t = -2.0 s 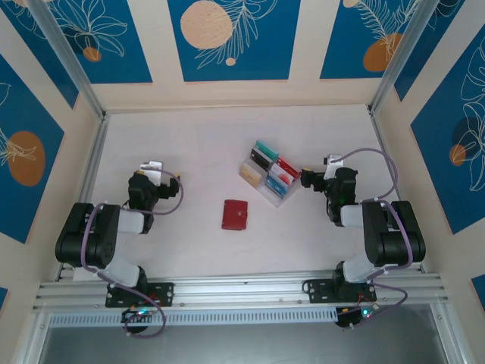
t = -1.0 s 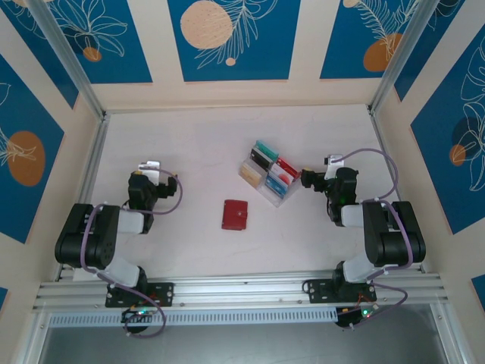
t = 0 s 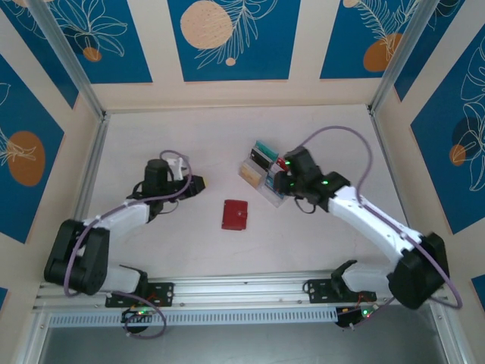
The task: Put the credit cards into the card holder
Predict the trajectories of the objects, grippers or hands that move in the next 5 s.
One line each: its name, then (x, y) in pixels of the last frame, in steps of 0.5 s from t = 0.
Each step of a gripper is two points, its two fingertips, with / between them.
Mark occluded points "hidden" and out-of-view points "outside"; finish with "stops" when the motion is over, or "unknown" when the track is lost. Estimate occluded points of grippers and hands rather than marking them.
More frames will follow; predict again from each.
red card holder wallet: (235, 215) (235, 215) (235, 215) (235, 215) (234, 215) (241, 221) (248, 227) stops
robot's left gripper: (206, 182)/(207, 182) (230, 199)/(230, 199) (228, 206)/(228, 206) (228, 207)/(228, 207) (228, 207)/(228, 207) (229, 208)/(229, 208) (239, 221)/(239, 221) stops
robot's right gripper: (278, 182)/(286, 183) (236, 208)/(244, 207) (232, 211)/(241, 209) (234, 212)/(242, 210) (241, 210)/(241, 210) (257, 212)/(258, 212) (270, 219)/(275, 220) (249, 207)/(253, 207) (256, 220)/(264, 222) (253, 220)/(258, 221) (254, 217)/(257, 218)

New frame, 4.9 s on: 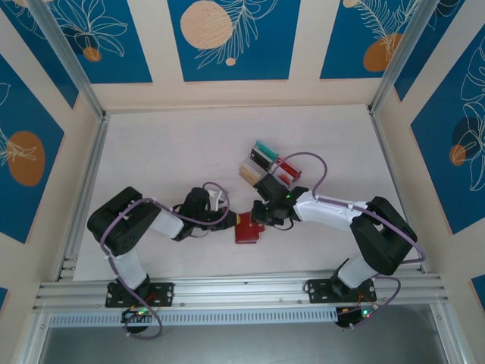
red card holder wallet: (247, 227) (247, 228) (257, 228) (258, 227) (252, 227) (247, 228) (244, 230) (247, 232) (255, 230) (252, 229) (246, 231)
robot's left gripper: (240, 222)/(240, 222) (240, 222)/(240, 222) (241, 222)/(241, 222) (221, 223)/(223, 223) (209, 224)/(212, 223) (205, 222)/(208, 221) (202, 222)/(205, 221) (203, 222)/(205, 221) (202, 223)/(205, 222) (202, 223)/(205, 222) (204, 218)/(207, 217)
robot's right gripper: (254, 218)/(258, 219) (243, 214)/(247, 215) (248, 219)/(249, 219) (250, 214)/(251, 214) (232, 226)/(242, 223) (221, 232)/(236, 227) (219, 235)/(236, 230) (228, 231)/(231, 230) (254, 219)/(256, 218) (231, 232)/(245, 228) (222, 232)/(239, 230)

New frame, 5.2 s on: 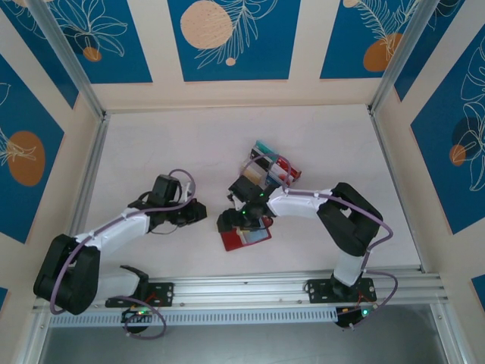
robot's left gripper: (206, 215)/(208, 214) (224, 221)/(224, 221) (225, 228)/(225, 228) (226, 227)/(226, 227) (226, 227)/(226, 227) (227, 227)/(227, 227) (228, 227)/(228, 227) (231, 226)/(231, 226) stops
robot's right gripper: (222, 231)/(239, 230) (231, 225)/(237, 226) (238, 216)/(247, 216) (249, 214)/(257, 212) (252, 214)/(261, 212) (252, 214)/(262, 212) (255, 213)/(255, 213) (246, 216)/(254, 215) (244, 226)/(256, 226) (242, 236)/(257, 236) (245, 238)/(261, 239)

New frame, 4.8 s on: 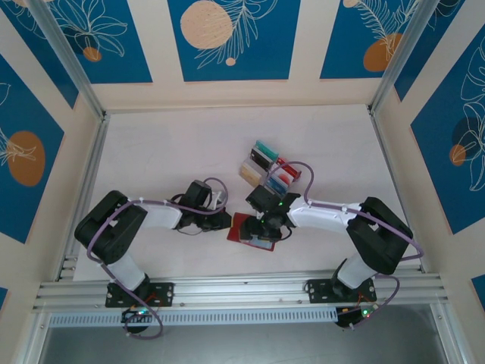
red card holder wallet: (254, 231) (254, 231) (251, 230) (247, 228) (242, 225) stops
robot's left gripper: (233, 225)/(233, 225) (233, 225)/(233, 225) (229, 226)/(229, 226) (214, 231)/(214, 231) (209, 224)/(211, 223) (209, 221)/(211, 219) (211, 223)/(213, 222) (222, 220)/(222, 219) stops
robot's right gripper: (245, 238)/(261, 239) (244, 235)/(260, 236) (233, 225)/(248, 225) (223, 222)/(239, 221) (221, 221)/(237, 221) (221, 220)/(235, 220) (224, 223)/(228, 223) (225, 223)/(226, 223) (227, 223)/(230, 223) (260, 170)/(273, 171) (285, 162)/(302, 167)

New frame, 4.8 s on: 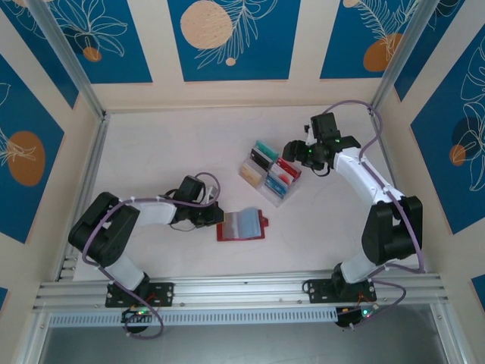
clear plastic rack of cards: (270, 174) (264, 175) (258, 175) stops
red credit card: (288, 168) (282, 172) (275, 176) stops
robot's right gripper: (286, 156)/(303, 161) (279, 165)/(296, 170) (263, 174)/(279, 180) (265, 171)/(282, 175) (263, 169)/(279, 172) (262, 167)/(276, 171) (264, 171)/(279, 173) (262, 174)/(275, 176) stops

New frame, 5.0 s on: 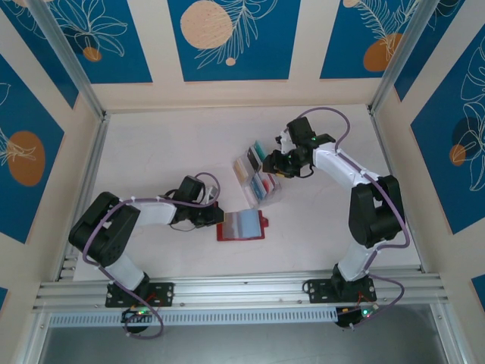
red credit card: (272, 176) (272, 175) (273, 174) (273, 172) (276, 171) (269, 185) (247, 220) (244, 225) stops
robot's right gripper: (264, 171)/(273, 173) (266, 170)/(273, 172) (268, 169)/(272, 170) (272, 168)/(274, 169) (283, 165)/(283, 165) (265, 179)/(265, 179) (248, 216)/(248, 216) (246, 220)/(246, 220) (246, 221)/(246, 221) (242, 217)/(242, 217) (245, 216)/(245, 216)

